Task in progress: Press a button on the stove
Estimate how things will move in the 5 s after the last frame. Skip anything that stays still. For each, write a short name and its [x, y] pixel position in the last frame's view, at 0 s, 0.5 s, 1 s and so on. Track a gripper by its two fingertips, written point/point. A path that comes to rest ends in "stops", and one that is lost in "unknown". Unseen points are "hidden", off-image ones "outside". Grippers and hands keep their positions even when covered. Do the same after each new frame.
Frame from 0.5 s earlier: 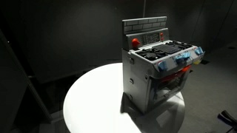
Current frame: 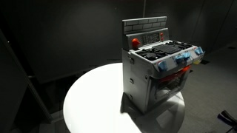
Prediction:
black two-finger robot gripper: outside outside [194, 23]/[217, 21] [185, 27]/[205, 25] [179, 29]/[198, 27] [175, 30]/[193, 29] [173, 31]/[190, 30] [170, 32]/[187, 32] [167, 34]/[184, 34] [164, 36]/[180, 36] [163, 36]/[179, 36]

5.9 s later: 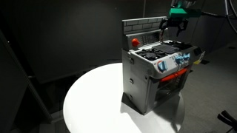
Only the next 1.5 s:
black two-finger robot gripper: [161, 36]/[177, 36] [167, 37]/[183, 37] [178, 38]/[194, 37] [190, 39]/[205, 36]

